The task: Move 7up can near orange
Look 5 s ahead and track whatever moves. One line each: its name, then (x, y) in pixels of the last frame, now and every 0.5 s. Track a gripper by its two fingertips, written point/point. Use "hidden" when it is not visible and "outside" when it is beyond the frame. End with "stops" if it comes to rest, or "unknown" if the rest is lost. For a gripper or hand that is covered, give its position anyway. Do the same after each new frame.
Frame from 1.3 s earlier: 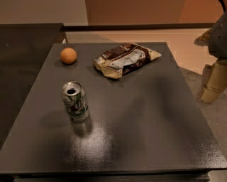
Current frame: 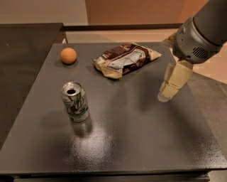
7up soda can: (76, 102) (76, 102) (76, 102) (76, 102) (76, 102) (76, 102) (76, 102) (75, 101) (73, 98) (76, 83) (78, 69)
robot gripper with beige fingers: (162, 100)/(162, 43) (137, 100)/(135, 46) (116, 102)/(112, 50) (103, 105)/(95, 56) (97, 110)/(84, 62) (94, 116)/(76, 68) (90, 118)/(71, 71) (80, 111)/(68, 82) (73, 105)/(67, 85) (73, 89)/(71, 70) (73, 74)/(73, 56)

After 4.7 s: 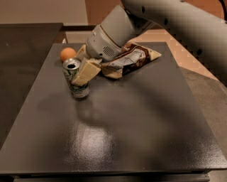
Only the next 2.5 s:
7up soda can: (76, 78) (77, 66) (76, 60) (75, 57) (75, 58) (76, 59)
robot gripper with beige fingers: (73, 83)/(72, 64) (73, 70)/(73, 53) (71, 63)/(72, 47) (70, 60)/(71, 45) (70, 60)/(71, 47) (70, 62)/(71, 48)

